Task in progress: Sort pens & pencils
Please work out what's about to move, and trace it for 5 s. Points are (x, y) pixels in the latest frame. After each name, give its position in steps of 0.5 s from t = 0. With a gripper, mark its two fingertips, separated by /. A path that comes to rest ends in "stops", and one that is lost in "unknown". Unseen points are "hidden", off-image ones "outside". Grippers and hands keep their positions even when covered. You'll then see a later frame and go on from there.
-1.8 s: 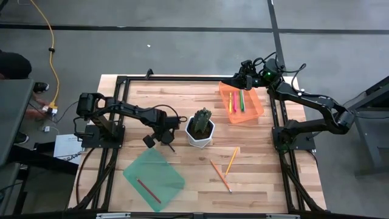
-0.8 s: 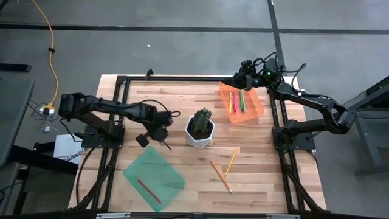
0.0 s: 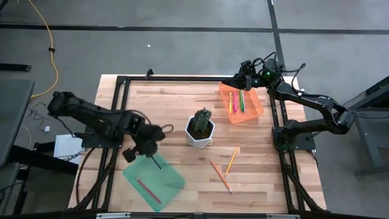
dark green pencil: (151, 156) (154, 172) (156, 175) stops
robot's left gripper: (151, 156)/(151, 156) (153, 170)/(152, 171) (159, 168)/(154, 172) (170, 136)/(171, 143) (162, 99)/(165, 105) (160, 99)/(163, 105) (164, 117)/(164, 123) (155, 134)/(153, 142) (144, 144)/(141, 152) (138, 143)/(137, 151) (139, 141)/(137, 149)
robot's right gripper: (222, 82)/(221, 82) (222, 82)/(221, 82) (225, 83)/(224, 83) (242, 95)/(241, 93) (245, 121)/(244, 118) (242, 153)/(241, 149) (234, 159)/(233, 154) (226, 170)/(228, 166) (218, 174)/(221, 172) stops

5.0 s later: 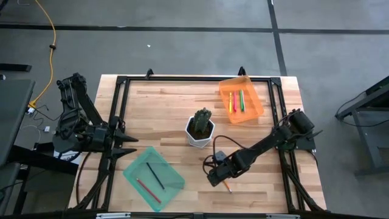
orange pencil: (221, 176) (221, 176) (221, 176) (221, 176) (221, 176) (224, 176) (225, 175) (223, 174) (212, 173) (201, 171) (190, 170)
robot's right gripper: (218, 175)/(222, 173) (216, 174)/(219, 173) (214, 174)/(216, 172) (215, 170)/(217, 169) (216, 171)/(219, 170) (221, 169)/(223, 167) (222, 168)/(224, 166) (222, 167)/(222, 167) (208, 166)/(209, 165) (196, 163)/(196, 163) (182, 162)/(182, 162)

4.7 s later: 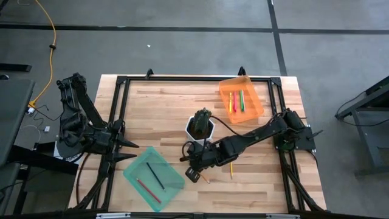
orange pencil: (196, 171) (186, 169) (175, 167) (166, 166) (165, 168) (165, 169) (163, 168) (157, 165) (151, 161) (141, 163) (136, 170)
robot's left gripper: (139, 148)/(137, 155) (141, 150)/(140, 157) (146, 158)/(145, 166) (160, 164)/(159, 172) (164, 163)/(164, 170) (167, 165)/(167, 172) (167, 168)/(167, 169) (167, 168)/(167, 168) (163, 167)/(163, 168) (149, 174)/(148, 174) (142, 174)/(141, 175)
robot's right gripper: (191, 164)/(191, 163) (176, 160)/(176, 160) (166, 161)/(167, 160) (163, 163)/(163, 162) (161, 164)/(161, 164) (161, 165)/(161, 164) (161, 165)/(161, 164) (160, 169)/(161, 163) (160, 164)/(160, 157) (173, 145)/(174, 138) (182, 141)/(184, 134)

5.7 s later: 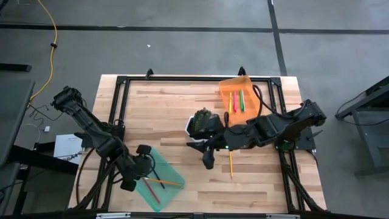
robot's left gripper: (149, 173)/(147, 177) (157, 153)/(156, 159) (144, 137)/(142, 143) (135, 129)/(134, 135) (135, 131)/(133, 137) stops
robot's right gripper: (187, 143)/(189, 136) (214, 158)/(217, 152) (229, 174)/(233, 170) (230, 172)/(234, 171) (231, 161)/(236, 160) (229, 164)/(234, 164) stops

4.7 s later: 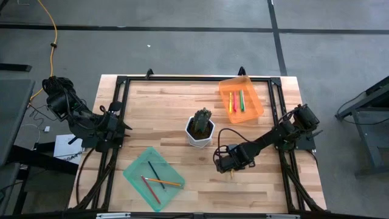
yellow pencil: (231, 162) (231, 162) (231, 162) (232, 162) (232, 162) (230, 161) (221, 160) (204, 158) (183, 153) (177, 151) (175, 150)
robot's left gripper: (132, 130)/(131, 135) (132, 130)/(131, 135) (132, 130)/(131, 136) (132, 130)/(131, 136) (132, 130)/(131, 136) (132, 130)/(131, 136) (132, 130)/(131, 135) (134, 130)/(132, 135) (138, 128)/(137, 134) (149, 134)/(148, 140) (160, 142)/(159, 149)
robot's right gripper: (229, 168)/(234, 167) (229, 167)/(233, 166) (230, 167)/(234, 166) (234, 167)/(238, 166) (235, 167)/(239, 166) (235, 167)/(237, 167) (224, 167)/(224, 166) (203, 168)/(204, 167) (185, 164)/(186, 164) (180, 159)/(180, 158) (177, 157)/(177, 157)

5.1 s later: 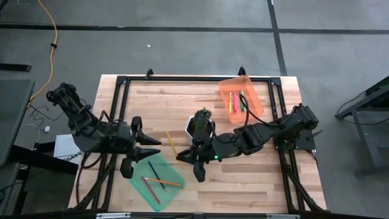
orange pencil: (163, 181) (163, 181) (163, 181) (163, 181) (163, 181) (163, 181) (163, 181) (164, 178) (166, 173) stops
yellow pencil: (174, 150) (174, 151) (173, 153) (173, 154) (169, 151) (154, 160) (142, 176) (141, 183) (143, 188) stops
robot's left gripper: (162, 143)/(161, 149) (174, 142)/(173, 148) (174, 145)/(173, 148) (173, 146)/(173, 148) (170, 147)/(170, 148) (156, 157)/(156, 158) (152, 172)/(151, 174) (152, 178)/(150, 180) (162, 170)/(159, 176) (133, 118)/(132, 127) (23, 142)/(18, 153)
robot's right gripper: (177, 157)/(177, 157) (177, 160)/(177, 159) (177, 160)/(177, 159) (176, 160)/(176, 159) (176, 162)/(177, 154) (184, 152)/(185, 145) (185, 149)/(186, 142) (187, 148)/(189, 142) (189, 150)/(191, 143) (222, 135)/(221, 126) (268, 123)/(264, 113)

